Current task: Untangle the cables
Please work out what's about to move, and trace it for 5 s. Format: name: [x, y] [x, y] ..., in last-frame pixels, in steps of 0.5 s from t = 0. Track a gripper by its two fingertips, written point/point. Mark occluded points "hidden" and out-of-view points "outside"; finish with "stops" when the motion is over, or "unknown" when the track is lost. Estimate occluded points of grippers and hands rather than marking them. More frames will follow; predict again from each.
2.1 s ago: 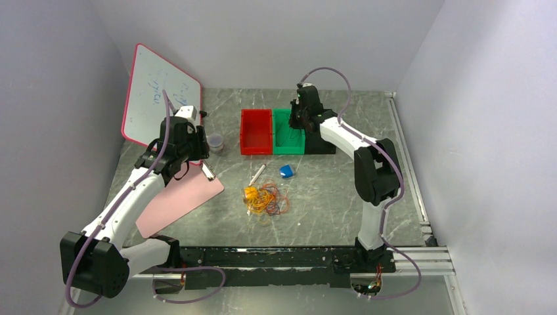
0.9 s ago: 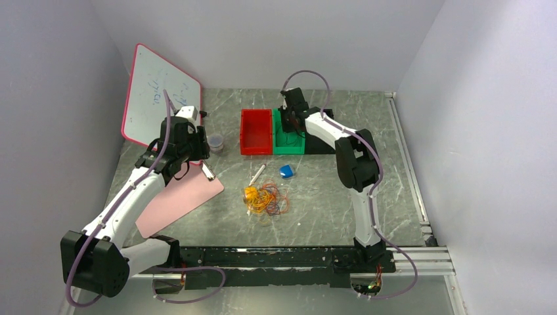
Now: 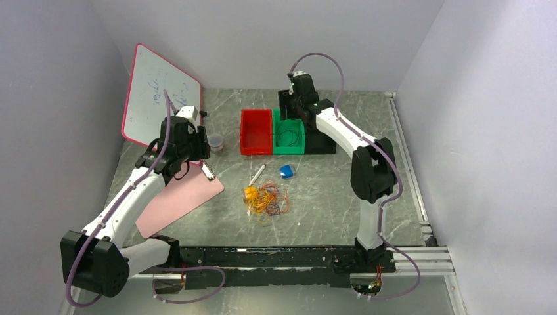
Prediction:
robot's left gripper: [196, 149]/[209, 148] [196, 149]/[210, 148] [197, 149]/[210, 148] [197, 149]/[210, 148] [197, 149]/[210, 149] [197, 149]/[210, 149] [219, 159]/[232, 160] [237, 180]/[249, 181] [239, 187]/[250, 188] [244, 178]/[255, 181] [254, 180]/[256, 180]
robot's right gripper: [281, 114]/[296, 112] [283, 115]/[300, 112] [287, 131]/[295, 130] [290, 135]/[292, 135] [290, 138]/[290, 138] [286, 124]/[299, 122] [292, 135]/[305, 133] [288, 173]/[301, 172] [282, 183]/[294, 183] stops

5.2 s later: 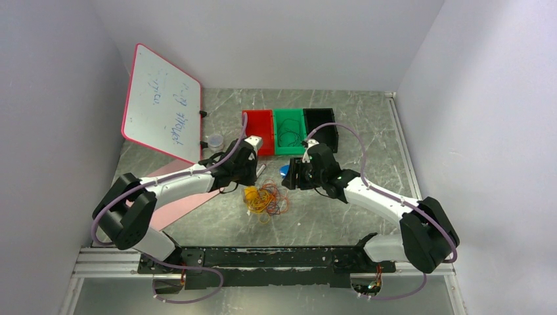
robot's left gripper: [256, 179]/[257, 179] [263, 177]/[263, 178] [262, 175]/[262, 175] [261, 170]/[261, 170] [260, 164]/[261, 164] [265, 157]/[265, 157] [271, 163]/[271, 164] [268, 161]/[268, 162] [251, 168]/[257, 171] [229, 195]/[243, 194] [241, 195]/[248, 194]
robot's right gripper: [282, 183]/[294, 182] [285, 178]/[296, 177] [285, 177]/[297, 176] [287, 173]/[299, 173] [293, 169]/[306, 169] [298, 164]/[318, 165] [288, 171]/[305, 165] [277, 180]/[291, 172] [272, 177]/[286, 172] [275, 183]/[288, 180] [276, 184]/[290, 181]

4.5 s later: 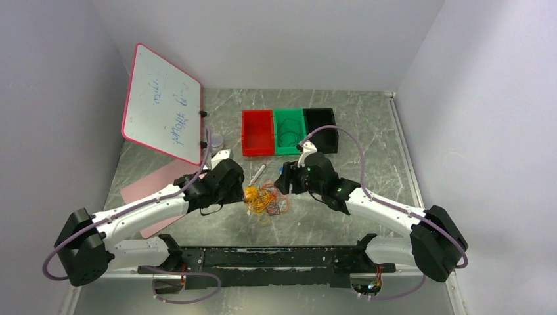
yellow cable: [260, 202] [260, 202] [261, 200] [262, 196] [269, 189] [275, 180] [279, 170] [279, 154] [270, 129] [261, 109] [261, 104]
robot's left gripper: [230, 196]/[243, 194] [242, 195]/[248, 194] [243, 188]/[244, 188] [255, 176]/[256, 176] [268, 170]/[268, 170] [276, 154]/[277, 154] [279, 152]/[280, 153] [281, 136]/[282, 136] [261, 76]/[261, 76] [240, 41]/[240, 41] [250, 37]/[250, 38]
robot's right gripper: [275, 183]/[288, 180] [276, 184]/[290, 181] [277, 184]/[291, 181] [280, 181]/[294, 178] [284, 177]/[299, 173] [285, 177]/[301, 168] [275, 178]/[289, 166] [265, 179]/[270, 175] [266, 188]/[270, 184] [270, 193]/[274, 189] [278, 185]/[280, 184]

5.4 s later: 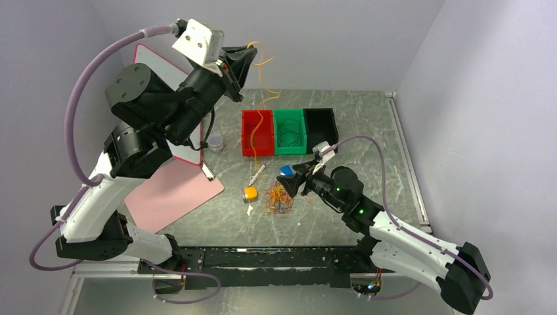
yellow cable: [259, 111] [258, 114] [267, 106] [278, 95] [279, 128] [273, 130] [261, 129] [254, 128] [261, 132] stops
robot's left gripper: [256, 48]/[257, 48] [252, 46]/[253, 47] [250, 46]/[251, 46] [255, 65]/[256, 65] [261, 107]/[262, 107] [251, 111]/[252, 111] [246, 114]/[246, 114] [248, 115]/[248, 115] [249, 114]/[249, 114] [248, 116]/[248, 116] [243, 121]/[243, 121]
robot's right gripper: [278, 176]/[292, 166] [263, 180]/[276, 167] [255, 171]/[255, 171] [279, 140]/[279, 140] [291, 127]/[291, 127] [273, 117]/[273, 117] [247, 121]/[247, 121] [247, 118]/[248, 118] [258, 116]/[266, 115] [248, 108]/[255, 106] [265, 120]/[274, 119]

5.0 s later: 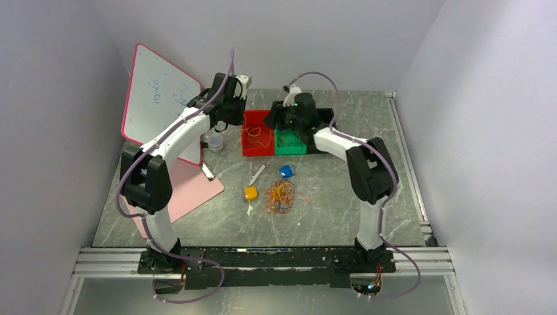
robot's right gripper: [262, 121]/[270, 120] [277, 122]/[285, 120] [280, 121]/[287, 115] [279, 130]/[284, 123] [277, 130]/[280, 126] [279, 129]/[279, 129] [284, 111]/[284, 111] [278, 106]/[278, 106] [259, 108]/[259, 108] [261, 114]/[266, 110] [277, 119]/[284, 115]

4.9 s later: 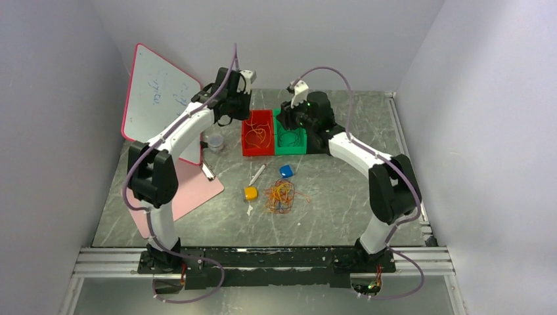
robot's left gripper: [250, 116]/[250, 116] [256, 124]/[257, 124] [250, 115]/[260, 118] [246, 124]/[258, 127] [270, 180]/[281, 184] [266, 192]/[281, 196] [267, 201]/[273, 203] [273, 197]/[280, 198] [280, 196]/[280, 196] [280, 183]/[280, 183] [276, 175]/[276, 175]
robot's right gripper: [276, 117]/[283, 113] [285, 133]/[292, 130] [289, 146]/[296, 142] [293, 153]/[300, 151] [295, 180]/[303, 179] [292, 184]/[300, 182] [291, 185]/[299, 183] [291, 185]/[299, 183] [293, 183]/[301, 181] [296, 178]/[305, 177] [297, 175]/[307, 173]

